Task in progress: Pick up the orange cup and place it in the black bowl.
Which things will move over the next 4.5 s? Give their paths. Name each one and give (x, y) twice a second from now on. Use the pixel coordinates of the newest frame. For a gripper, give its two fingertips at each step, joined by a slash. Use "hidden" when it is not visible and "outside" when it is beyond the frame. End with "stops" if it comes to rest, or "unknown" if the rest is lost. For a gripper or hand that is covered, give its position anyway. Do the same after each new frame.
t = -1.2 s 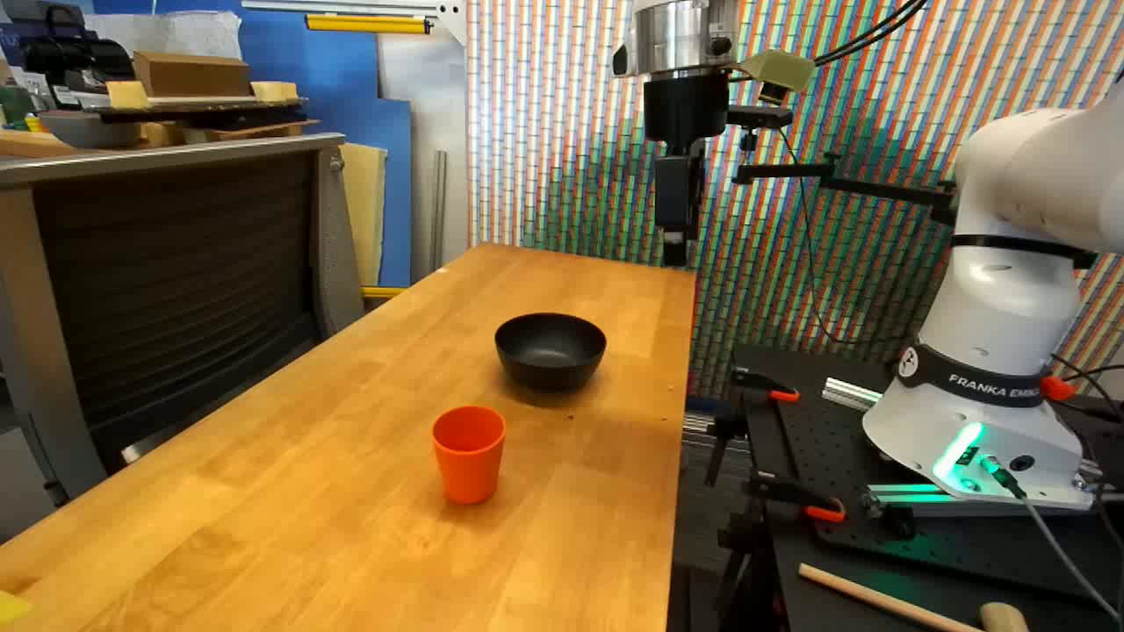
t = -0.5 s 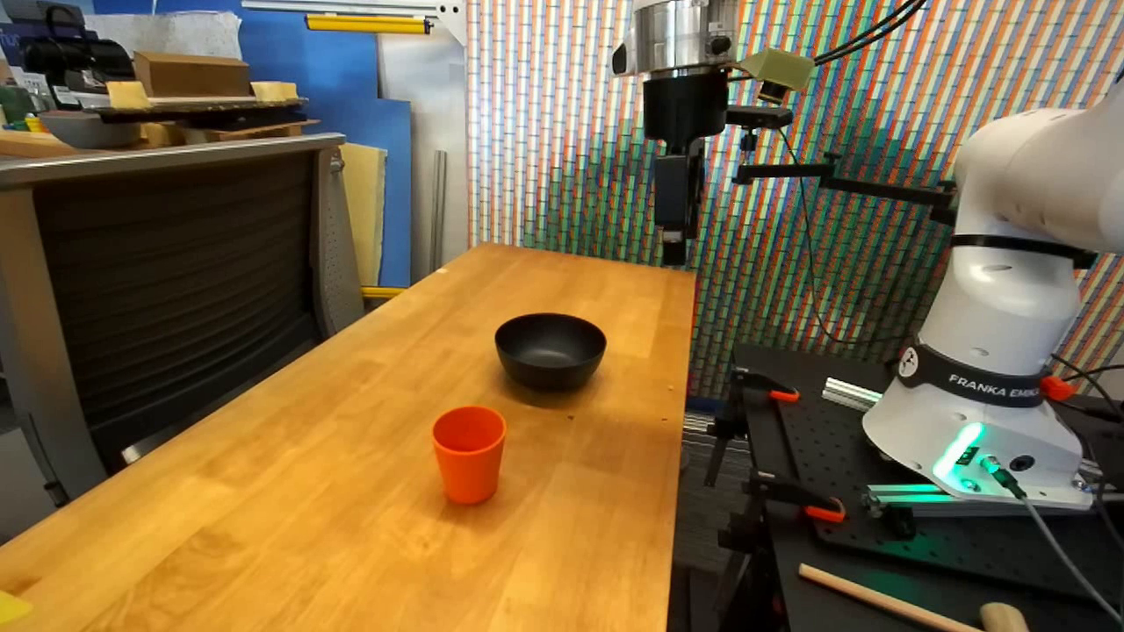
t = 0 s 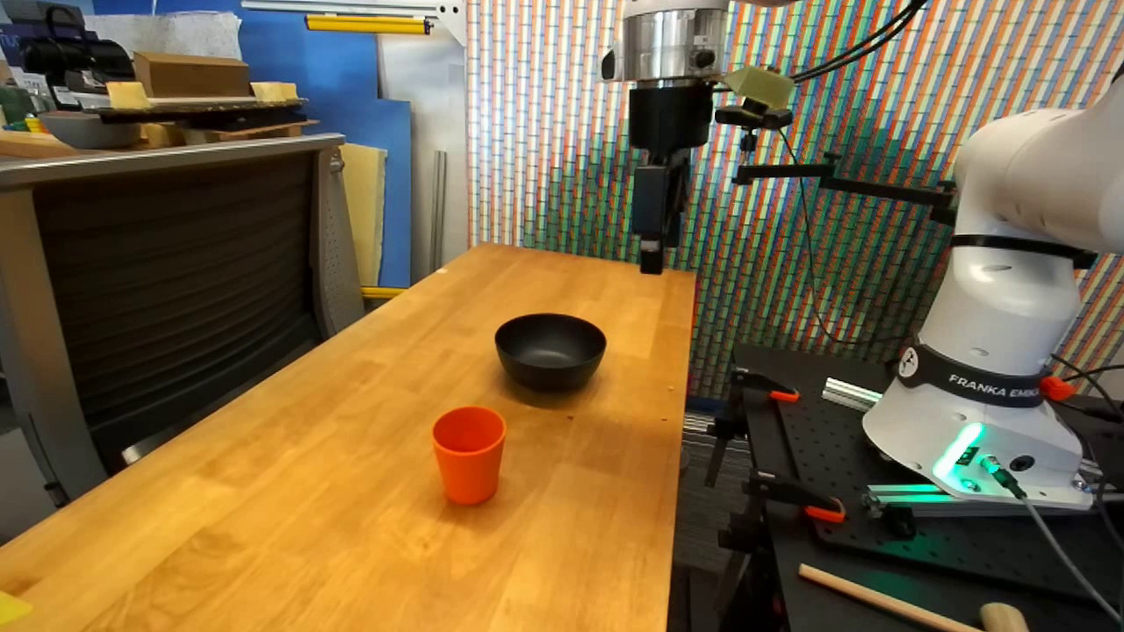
orange cup: (469, 453) (469, 453) (457, 450) (444, 446) (462, 417) (510, 320) (558, 298) (552, 348) stops
gripper: (669, 245)/(653, 271) (559, 327)/(530, 367) (494, 386)/(465, 443) (455, 432)/(443, 459) (475, 430)/(474, 433) (533, 315)/(531, 316) (580, 305)/(578, 306) (576, 363)/(569, 366) (572, 328)/(535, 345) (609, 206)/(561, 233)

